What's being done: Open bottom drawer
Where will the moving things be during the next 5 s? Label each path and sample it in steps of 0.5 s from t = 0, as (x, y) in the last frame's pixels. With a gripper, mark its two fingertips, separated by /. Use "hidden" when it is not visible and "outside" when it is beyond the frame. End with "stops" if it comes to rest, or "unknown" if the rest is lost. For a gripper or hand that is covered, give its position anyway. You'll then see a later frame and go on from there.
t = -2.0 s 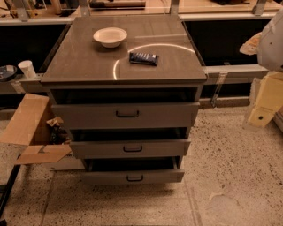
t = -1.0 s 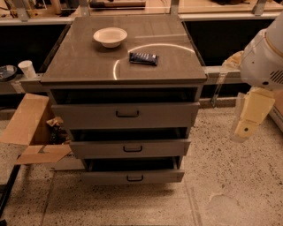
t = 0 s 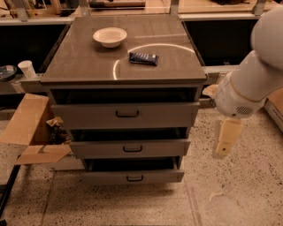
robot gripper with yellow fingers: (203, 92)/(218, 157) (191, 115)/(206, 173) (188, 132)/(202, 184) (185, 144)/(197, 193) (181, 156)/(193, 202) (176, 163)/(188, 207) (171, 169)/(182, 209) (170, 170)/(181, 209) (166, 172)/(180, 208) (164, 170)/(180, 204) (163, 168)/(177, 200)

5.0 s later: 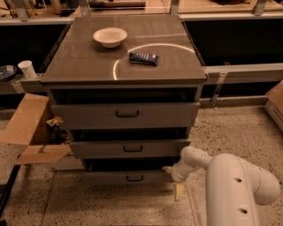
gray drawer with black handle: (133, 171) (133, 171) (133, 171) (132, 175) (132, 181) (132, 180) (132, 180) (132, 180) (132, 180) (132, 183) (133, 190)
robot gripper with yellow fingers: (163, 168)/(177, 200) (162, 168)/(174, 197) (161, 168)/(170, 194) (162, 174)/(167, 191) (164, 185)/(168, 196) (164, 183)/(168, 194) (163, 175)/(171, 197) (162, 177)/(174, 203) (162, 178)/(176, 209) (164, 187)/(174, 212) (167, 201)/(172, 212)

